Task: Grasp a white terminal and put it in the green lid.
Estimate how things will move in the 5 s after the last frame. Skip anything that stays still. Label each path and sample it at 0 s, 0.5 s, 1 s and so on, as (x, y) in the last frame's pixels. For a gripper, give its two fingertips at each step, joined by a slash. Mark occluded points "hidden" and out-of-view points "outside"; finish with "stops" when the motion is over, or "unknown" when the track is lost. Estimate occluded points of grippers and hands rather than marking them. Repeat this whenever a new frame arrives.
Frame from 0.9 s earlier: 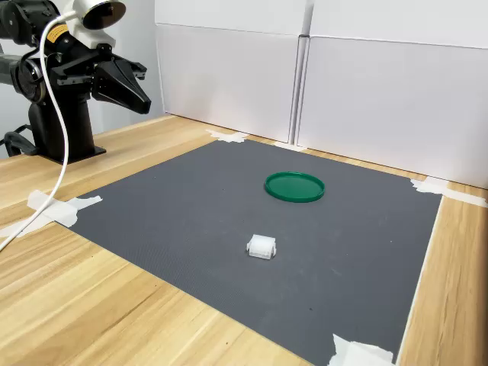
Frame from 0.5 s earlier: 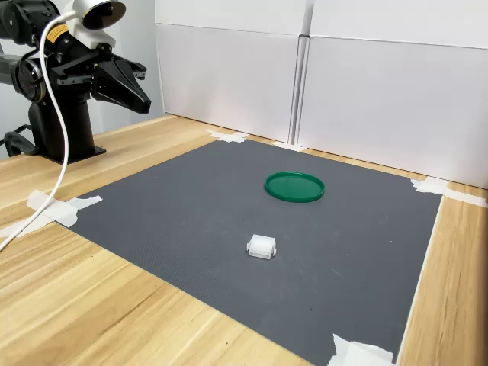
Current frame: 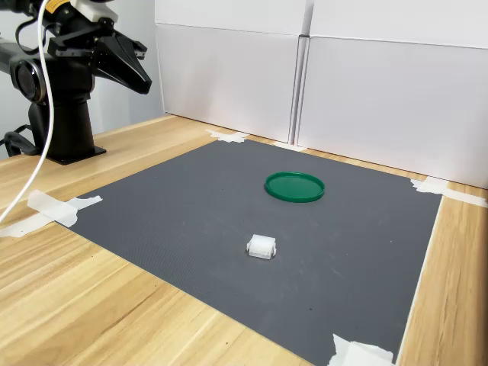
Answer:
white terminal: (262, 247) (262, 247) (262, 247) (262, 247) (262, 247) (262, 247) (262, 247) (262, 247) hidden (264, 244) (289, 168)
black robot gripper: (148, 89)/(146, 87) (190, 60)/(188, 59) (227, 82)/(225, 80) (239, 123)/(237, 120) (259, 155)/(255, 151) (269, 179)/(253, 168) (266, 209)/(247, 188) (263, 239)/(241, 209) (264, 264)/(242, 232) (258, 255)/(249, 241) (284, 178)/(273, 169)

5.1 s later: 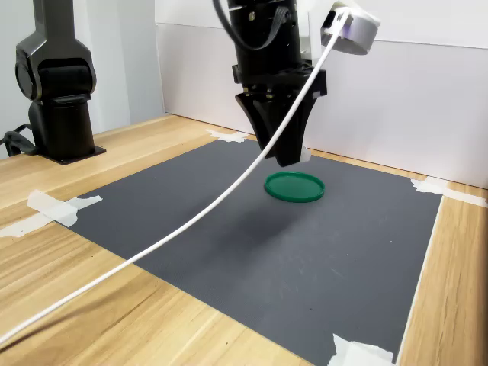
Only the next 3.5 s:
white terminal: (294, 153) (293, 161) (293, 169) (291, 176) (287, 181) stops
black robot gripper: (289, 163)/(278, 155) (290, 169)/(278, 162) (291, 176)/(279, 169) (294, 179)/(279, 173) (308, 148)/(287, 140) (329, 55)/(314, 52) outside outside

